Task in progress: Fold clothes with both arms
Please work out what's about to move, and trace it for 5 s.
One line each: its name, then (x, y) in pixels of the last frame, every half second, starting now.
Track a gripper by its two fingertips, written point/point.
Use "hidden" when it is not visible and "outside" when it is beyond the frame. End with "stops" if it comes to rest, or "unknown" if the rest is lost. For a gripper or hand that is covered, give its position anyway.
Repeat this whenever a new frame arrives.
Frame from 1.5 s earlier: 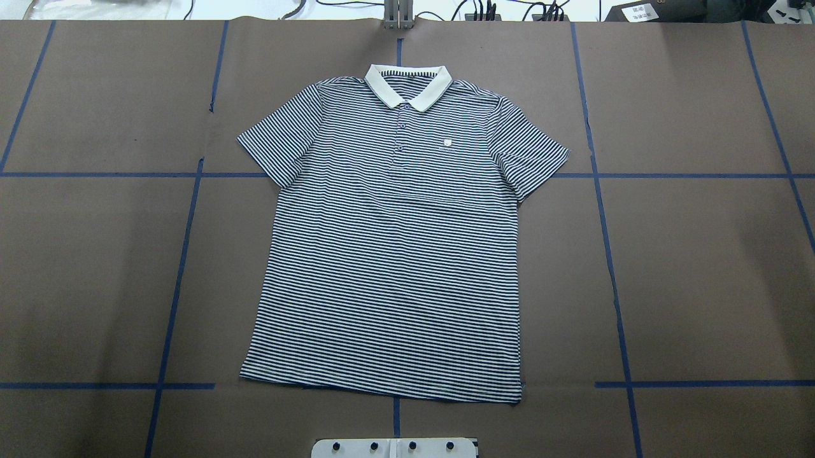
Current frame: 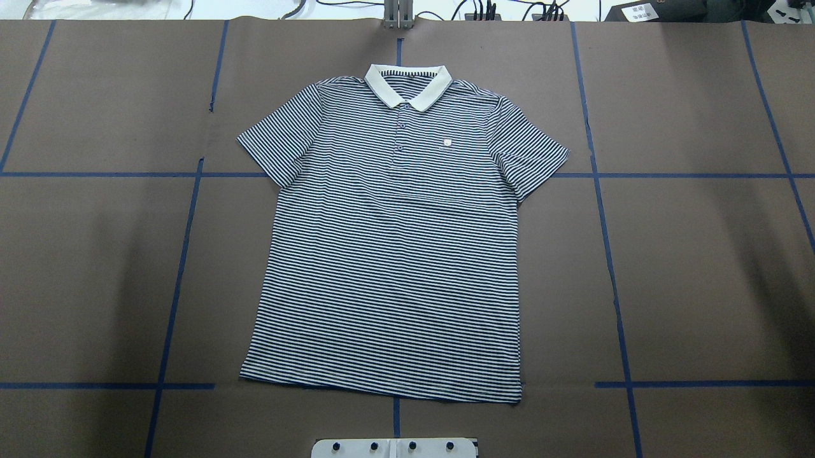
robot's right gripper: outside (690, 80)/(734, 74) (585, 103)/(614, 105) (552, 133)/(575, 135) (549, 145)/(566, 145) (551, 145)/(567, 146) (554, 143)/(570, 143) stops

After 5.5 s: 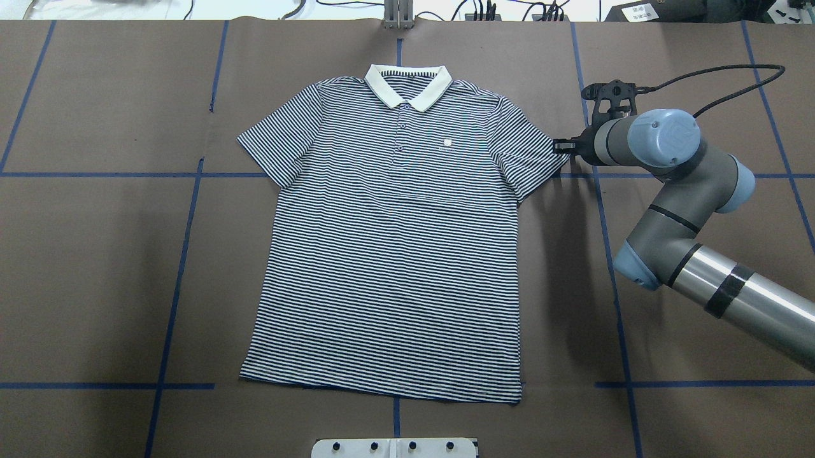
robot's left gripper: outside outside outside outside outside outside outside/(31, 89) (133, 98)/(167, 102) (226, 131)/(251, 129) (236, 134)/(258, 133) (234, 128)/(256, 129)
robot's right gripper: (560, 148)/(572, 148) (561, 151)/(571, 150) (561, 148)/(561, 148) (526, 142)/(526, 142) (453, 123)/(453, 123) (428, 125)/(433, 125) (432, 105)/(474, 107) (554, 104)/(601, 98) (585, 111)/(631, 103) stops

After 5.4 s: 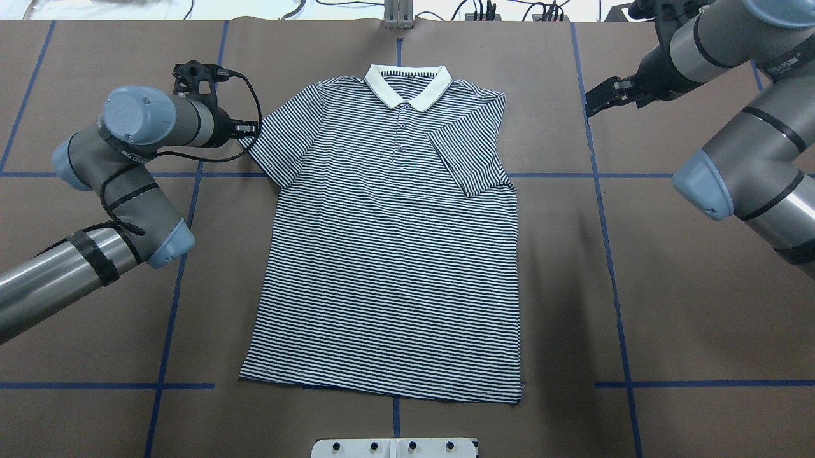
robot's left gripper: (236, 132)/(257, 133) (236, 135)/(258, 136) (235, 136)/(256, 137) (250, 134)/(251, 134) (283, 116)/(284, 116) (338, 124)/(342, 123) (334, 127)/(372, 124) (295, 175)/(343, 175) (270, 286)/(319, 286) (249, 354)/(288, 352) (245, 371)/(279, 369)
robot's right gripper: (587, 112)/(633, 104) (588, 112)/(633, 104) (588, 112)/(633, 104) (587, 112)/(633, 104) (587, 111)/(633, 103) (586, 111)/(633, 103) (569, 121)/(615, 114) (511, 207)/(559, 210) (474, 331)/(517, 341) (469, 364)/(512, 373) (469, 364)/(512, 373)

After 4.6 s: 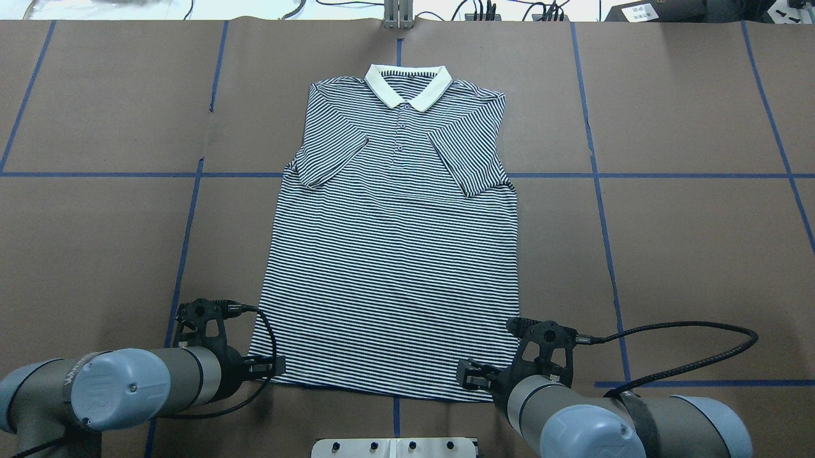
striped polo shirt: (392, 243) (392, 243) (392, 243) (392, 243) (392, 243) (392, 243) (392, 243) (392, 243) (394, 251) (393, 269) (389, 265)
robot's left gripper: (247, 363)/(282, 361) (244, 371)/(278, 369) (242, 372)/(275, 370) (255, 371)/(266, 371) (265, 370)/(266, 370) (266, 371)/(267, 371) (266, 371)/(267, 371) (267, 371)/(267, 371) (264, 371)/(264, 371) (222, 390)/(223, 390) (235, 333)/(236, 333)
robot's right gripper: (469, 365)/(512, 373) (469, 364)/(512, 373) (469, 364)/(513, 373) (470, 365)/(513, 373) (479, 370)/(511, 378) (495, 374)/(517, 379) (501, 381)/(524, 386) (511, 383)/(511, 383) (525, 378)/(525, 378) (563, 385)/(564, 385) (545, 330)/(546, 330)

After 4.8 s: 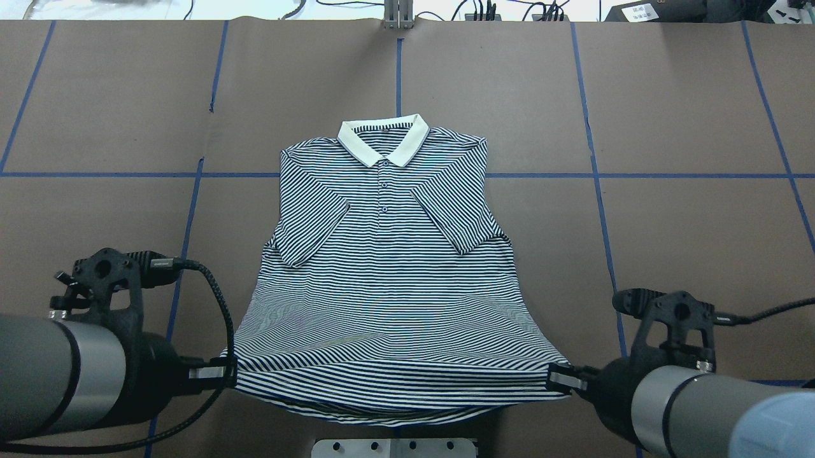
striped polo shirt: (391, 282) (387, 240) (385, 210) stops
robot's left gripper: (226, 374)/(227, 374) (238, 251)/(239, 251) (243, 157)/(244, 157) (261, 135)/(262, 135) (266, 137)/(267, 137) (255, 136)/(283, 138) (233, 180)/(279, 184) (254, 243)/(283, 242) (257, 257)/(283, 257) (257, 267)/(274, 267) (268, 271)/(269, 271)
robot's right gripper: (565, 372)/(566, 372) (536, 251)/(537, 252) (524, 162)/(525, 163) (501, 137)/(502, 137) (493, 134)/(493, 135) (484, 124)/(509, 128) (506, 112)/(552, 111) (510, 112)/(557, 110) stops

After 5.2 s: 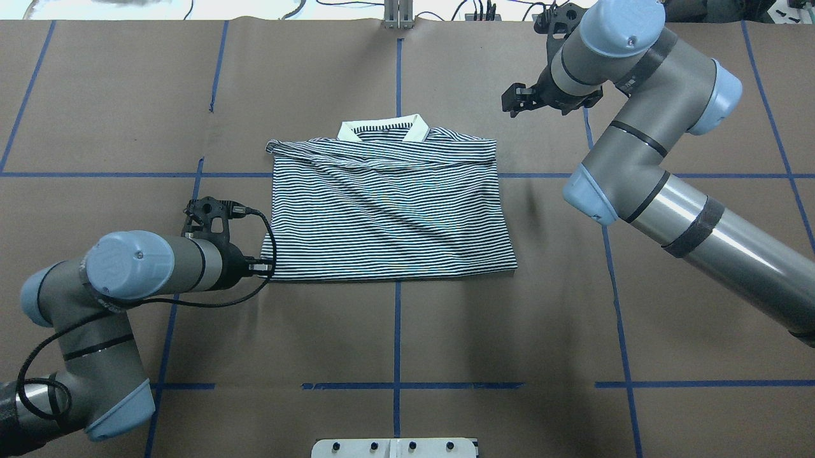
striped polo shirt: (385, 204) (367, 196) (324, 166) (311, 151) (311, 151) (311, 151) (311, 151) (317, 155) (345, 168) (364, 178) (375, 185)
robot's left gripper: (265, 265)/(265, 265) (218, 172)/(219, 172) (218, 83)/(219, 83) (187, 65)/(206, 70) (174, 57)/(217, 72) (172, 57)/(215, 72) (172, 58)/(215, 73) (174, 57)/(217, 71) (176, 57)/(219, 71) (180, 59)/(223, 73) (184, 62)/(227, 76)
robot's right gripper: (513, 113)/(559, 111) (513, 113)/(559, 111) (512, 111)/(559, 109) (494, 112)/(541, 115) (415, 105)/(447, 120) (384, 117)/(410, 133) (388, 125)/(409, 139) (396, 127)/(398, 128) (429, 156)/(431, 157) (467, 204)/(468, 204) (481, 210)/(489, 213)

